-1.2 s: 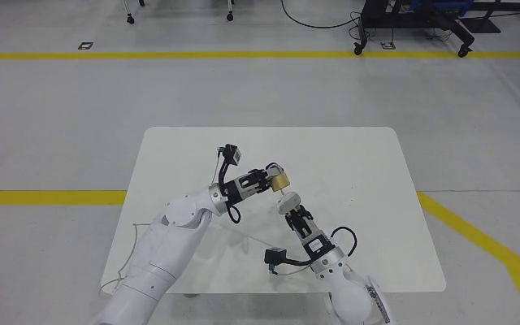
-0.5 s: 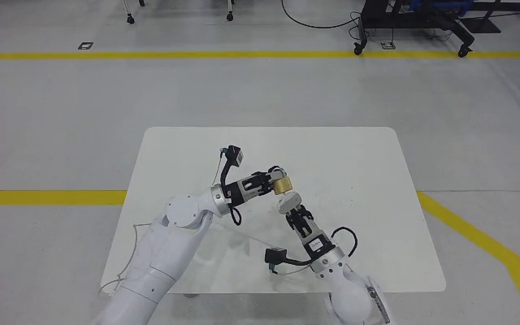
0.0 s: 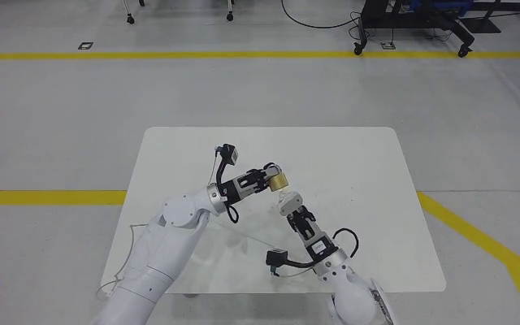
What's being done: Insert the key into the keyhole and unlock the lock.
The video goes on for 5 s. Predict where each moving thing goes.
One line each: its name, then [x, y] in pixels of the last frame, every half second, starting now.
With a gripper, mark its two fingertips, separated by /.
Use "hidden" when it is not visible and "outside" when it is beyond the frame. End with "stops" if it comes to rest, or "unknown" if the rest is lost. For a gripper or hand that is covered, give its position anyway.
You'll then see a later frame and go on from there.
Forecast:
brass padlock: [275, 177] [277, 178] [268, 170] [266, 168] [266, 168] [266, 168] [267, 170] [267, 173] [266, 171] [262, 172] [259, 171]
small silver key: [281, 192] [282, 193] [275, 184] [274, 182] [274, 182] [274, 182] [274, 184] [275, 186] [272, 184] [268, 185] [264, 185]
robot's left gripper: [282, 169]/[282, 169] [283, 170]/[283, 170] [272, 161]/[272, 161] [270, 160]/[270, 160] [270, 160]/[270, 160] [270, 160]/[270, 160] [270, 160]/[270, 160] [272, 165]/[272, 165] [269, 163]/[269, 163] [267, 162]/[267, 162] [264, 162]/[264, 162]
robot's right gripper: [288, 197]/[283, 195] [283, 196]/[283, 196] [320, 184]/[312, 181] [337, 187]/[307, 190] [342, 164]/[288, 190] [289, 192]/[275, 222] [271, 202]/[288, 201] [271, 187]/[275, 191] [270, 185]/[271, 190] [273, 186]/[273, 186] [276, 185]/[276, 185]

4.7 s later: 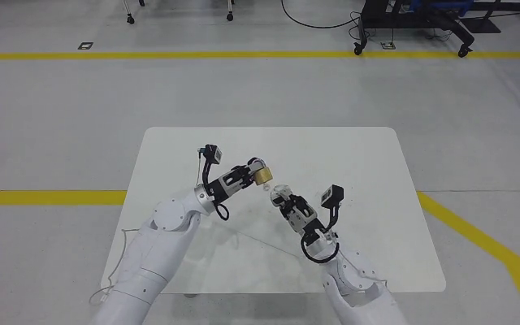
brass padlock: [260, 171] [258, 171] [263, 169] [268, 169] [271, 171] [272, 173] [269, 173] [258, 175] [262, 196] [265, 211] [267, 215]
small silver key: [266, 185] [263, 184] [269, 183] [274, 182] [277, 185] [278, 186] [278, 187] [258, 192] [258, 210] [262, 223] [262, 226]
robot's left gripper: [265, 162]/[265, 162] [262, 161]/[262, 161] [259, 155]/[259, 155] [274, 159]/[273, 159] [274, 161]/[274, 161] [278, 163]/[278, 163] [274, 163]/[274, 163] [266, 159]/[266, 159] [272, 183]/[273, 183] [276, 202]/[277, 202] [254, 198]/[277, 199]
robot's right gripper: [276, 185]/[276, 186] [284, 180]/[281, 183] [297, 178]/[282, 194] [281, 185]/[269, 197] [279, 186]/[271, 194] [278, 187]/[278, 188] [279, 186]/[279, 187] [304, 181]/[285, 195] [352, 187]/[312, 200] stops

